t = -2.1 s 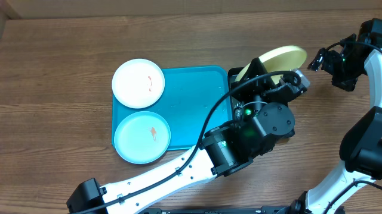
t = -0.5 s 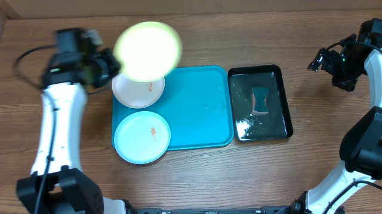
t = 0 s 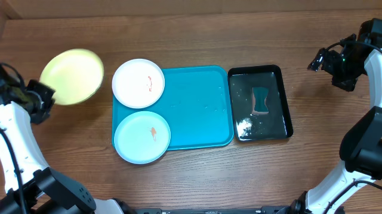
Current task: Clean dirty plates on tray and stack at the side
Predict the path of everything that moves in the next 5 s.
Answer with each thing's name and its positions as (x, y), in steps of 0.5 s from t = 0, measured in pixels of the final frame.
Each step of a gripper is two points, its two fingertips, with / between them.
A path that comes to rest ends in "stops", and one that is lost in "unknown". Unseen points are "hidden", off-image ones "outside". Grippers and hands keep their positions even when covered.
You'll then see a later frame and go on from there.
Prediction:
yellow plate: (72, 77) (64, 89) (75, 98) (81, 99) stops
robot's left gripper: (51, 101)/(51, 101) (42, 111)/(42, 111) (59, 118)/(59, 118) (62, 127)/(74, 108) (77, 92)/(90, 75) (135, 103)/(142, 100) (159, 97)/(159, 97) (162, 98)/(162, 98) stops
robot's right gripper: (308, 69)/(332, 83) (308, 69)/(332, 83) (308, 69)/(332, 83) (308, 69)/(332, 83) (308, 69)/(332, 83) (308, 69)/(332, 83) (305, 68)/(328, 83) (276, 77)/(276, 77) (246, 90)/(246, 90) (236, 100)/(236, 100) (235, 102)/(235, 102)

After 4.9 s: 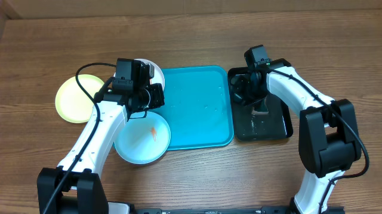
white plate: (138, 83) (138, 83) (138, 83) (138, 83) (138, 83) (138, 83) (138, 83) (139, 84) (141, 89) (159, 88) (188, 88)
light blue plate: (142, 137) (142, 137) (142, 137) (142, 137) (142, 137) (142, 137) (142, 137) (142, 138) (143, 144) (144, 147) (144, 147)
robot's left gripper: (162, 97)/(162, 97) (162, 97)/(162, 97) (162, 97)/(162, 97) (162, 97)/(162, 97) (143, 96)/(149, 95) (104, 100)/(112, 95) (106, 111)/(115, 106) (103, 112)/(112, 106) (103, 112)/(113, 107) (103, 112)/(113, 107) (108, 104)/(119, 98)
robot's right gripper: (235, 102)/(235, 102) (234, 101)/(234, 101) (233, 101)/(233, 101) (245, 87)/(254, 93) (207, 83)/(221, 87) (172, 86)/(186, 85) (166, 80)/(177, 79) (164, 85)/(173, 84) (166, 87)/(166, 87) (183, 83)/(183, 83) (219, 94)/(219, 94)

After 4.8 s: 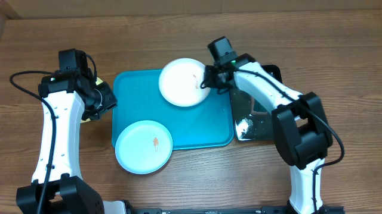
white plate: (185, 82) (193, 98) stops
robot's left gripper: (104, 110)/(113, 104) (124, 97)/(136, 92) (142, 95)/(152, 92) (163, 97)/(173, 95) (168, 100)/(174, 99) (168, 97)/(172, 97) (167, 97)/(170, 96) (167, 98)/(170, 98) stops
robot's right gripper: (211, 83)/(211, 83) (216, 99)/(223, 99) (227, 79)/(240, 80) (268, 78)/(281, 81) (267, 78)/(280, 81) (266, 79)/(280, 83) (266, 79)/(280, 83) (266, 80)/(280, 83) (266, 82)/(280, 85) (256, 87)/(273, 89) (255, 99)/(271, 101)

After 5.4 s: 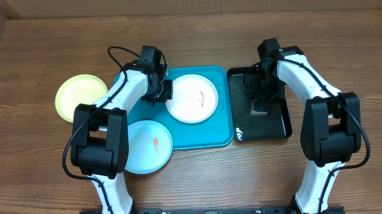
robot's right gripper: (253, 100)/(267, 102) (253, 103)/(266, 105) (260, 104)/(261, 104) (261, 106)/(261, 106) (261, 106)/(261, 106) (260, 103)/(261, 103) (258, 105)/(259, 105) (260, 106)/(261, 106) (261, 102)/(261, 102) (259, 102)/(260, 102) (257, 103)/(257, 103)

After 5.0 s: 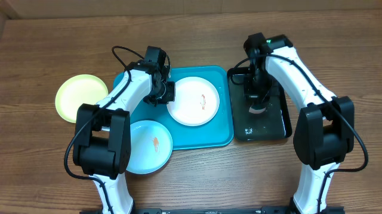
green sponge: (257, 100) (227, 84) (198, 93) (208, 98) (209, 99) (210, 100) (207, 102) (198, 104) (196, 100) (198, 90) (200, 81)
robot's right gripper: (257, 103)/(257, 103) (223, 87)/(224, 87) (197, 96)/(197, 96) (209, 99)/(209, 99) (210, 102)/(210, 102) (210, 103)/(210, 103) (207, 102)/(207, 102) (195, 106)/(195, 106) (194, 100)/(194, 100) (201, 87)/(201, 87) (200, 82)/(200, 82)

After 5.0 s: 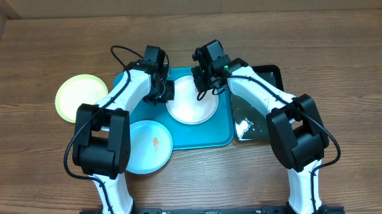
green sponge: (200, 81) (191, 92) (182, 102) (224, 75) (265, 95) (266, 104) (266, 106) (265, 109) stops
robot's right gripper: (200, 82)/(200, 82) (198, 93)/(198, 93) (182, 107)/(183, 107) (228, 80)/(228, 80) (265, 98)/(265, 98) (265, 107)/(266, 107) (266, 109)/(267, 109) (260, 110)/(274, 110) (285, 81)/(308, 86) (306, 86)/(335, 97) (306, 86)/(334, 97)

